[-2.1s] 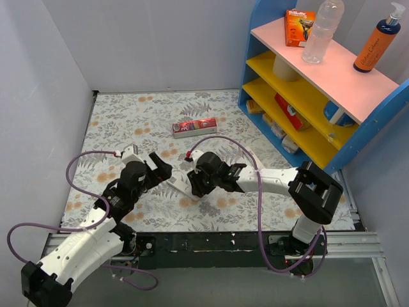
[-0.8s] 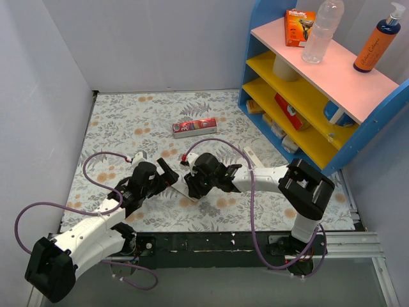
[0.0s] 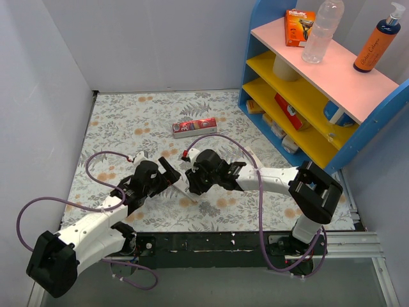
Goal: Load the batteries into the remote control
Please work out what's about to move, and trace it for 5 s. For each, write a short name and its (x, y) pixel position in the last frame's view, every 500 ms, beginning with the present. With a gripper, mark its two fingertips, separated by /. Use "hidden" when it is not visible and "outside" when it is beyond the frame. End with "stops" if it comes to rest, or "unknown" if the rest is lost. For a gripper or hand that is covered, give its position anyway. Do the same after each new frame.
white remote control: (183, 187) (183, 187) (183, 187) (183, 187) (183, 187) (183, 187) (183, 187) (183, 187) (183, 187) (184, 188) (192, 195)
white battery cover: (192, 193) (192, 193) (192, 193) (192, 193) (192, 193) (192, 193) (192, 193) (192, 193) (192, 193) (193, 194) (202, 198)
robot's left gripper: (162, 185)/(179, 173) (162, 185)/(175, 173) (166, 182)/(175, 174) (169, 183)/(176, 176) (172, 186)/(178, 180) (175, 189)/(181, 183) (169, 188)/(181, 176) (163, 174)/(177, 162) (165, 176)/(181, 166) (169, 176)/(183, 169) (174, 187)/(186, 179)
robot's right gripper: (190, 190)/(194, 186) (191, 190)/(193, 188) (192, 192)/(194, 190) (189, 190)/(191, 188) (187, 187)/(189, 185) (184, 187)/(186, 184) (185, 186)/(187, 183) (186, 179)/(190, 173) (206, 197)/(212, 193) (209, 198)/(215, 195) (212, 197)/(219, 194)

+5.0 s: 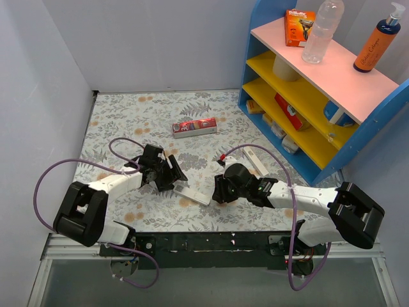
white remote control: (192, 195) (199, 201) stops
white battery cover: (203, 198) (211, 201) stops
robot's left gripper: (175, 187)/(187, 180) (180, 200)/(192, 191) (180, 203)/(192, 195) (180, 204)/(192, 196) (180, 204)/(191, 197) (181, 205)/(187, 201) stops

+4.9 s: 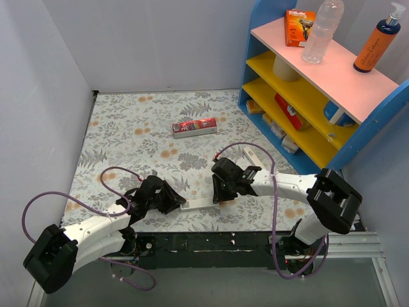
white remote control: (199, 204) (199, 202) (199, 200) (201, 196) stops
white battery cover: (210, 202) (210, 201) (210, 200) (211, 195) (213, 192) stops
robot's left gripper: (182, 205)/(186, 201) (182, 201)/(186, 197) (181, 194)/(186, 191) (182, 189)/(192, 180) (183, 191)/(194, 181) (183, 197)/(194, 187) (180, 199)/(192, 187) stops
robot's right gripper: (213, 202)/(216, 202) (213, 203)/(217, 203) (214, 201)/(219, 201) (209, 193)/(220, 190) (215, 194)/(223, 193) (219, 199)/(225, 198) (222, 183)/(231, 182) (217, 185)/(226, 183) (215, 187)/(222, 185) (220, 188)/(222, 188) (222, 190)/(223, 190)

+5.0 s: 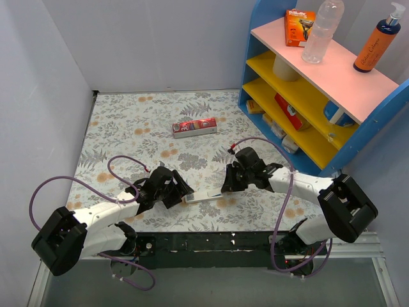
white battery cover: (215, 193) (217, 193) (227, 195) (234, 196) (238, 198) (238, 198) hidden hidden hidden (227, 191) (222, 188)
robot's left gripper: (181, 200)/(192, 191) (182, 200)/(193, 191) (183, 200)/(194, 192) (184, 200)/(194, 192) (184, 200)/(194, 192) (183, 200)/(195, 191) (172, 180)/(190, 169) (139, 156)/(159, 147) (131, 157)/(153, 148) (126, 156)/(148, 146) (124, 156)/(146, 145)
robot's right gripper: (222, 190)/(223, 190) (224, 194)/(225, 193) (224, 193)/(224, 193) (225, 194)/(225, 194) (221, 191)/(221, 191) (221, 189)/(229, 186) (239, 199)/(245, 191) (241, 201)/(246, 194) (240, 200)/(242, 197) (237, 192)/(238, 189) (227, 190)/(228, 186)

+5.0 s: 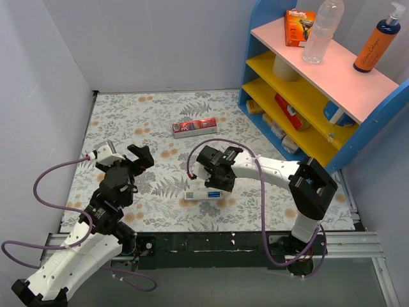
white battery cover: (222, 188) (221, 183) (222, 182) (225, 182) hidden hidden (235, 177) (238, 178) (239, 181) stops
robot's right gripper: (227, 190)/(228, 186) (224, 179)/(228, 172) (213, 180)/(219, 173) (212, 182)/(218, 174) (231, 187)/(236, 178) (233, 187)/(246, 180) (224, 175)/(238, 175) (232, 178)/(242, 180) (234, 181)/(242, 182) (236, 182)/(241, 182) (235, 185)/(239, 183)

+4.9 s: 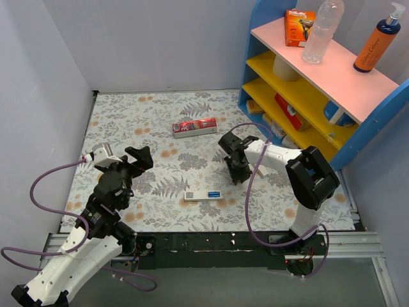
white battery cover: (239, 183) (227, 187) hidden hidden hidden hidden hidden hidden hidden (215, 194) (215, 194)
robot's left gripper: (126, 155)/(147, 146) (126, 155)/(147, 146) (126, 155)/(148, 146) (127, 155)/(148, 146) (127, 155)/(148, 146) (127, 156)/(148, 146) (127, 156)/(148, 146) (127, 156)/(148, 146) (127, 156)/(148, 146) (129, 156)/(150, 147) (155, 169)/(175, 161)
robot's right gripper: (236, 183)/(240, 182) (225, 186)/(228, 183) (218, 195)/(219, 191) (218, 195)/(218, 191) (218, 195)/(218, 190) (218, 196)/(218, 191) (218, 196)/(218, 191) (217, 198)/(217, 191) (216, 198)/(216, 190) (212, 197)/(213, 184) (212, 191)/(225, 183)

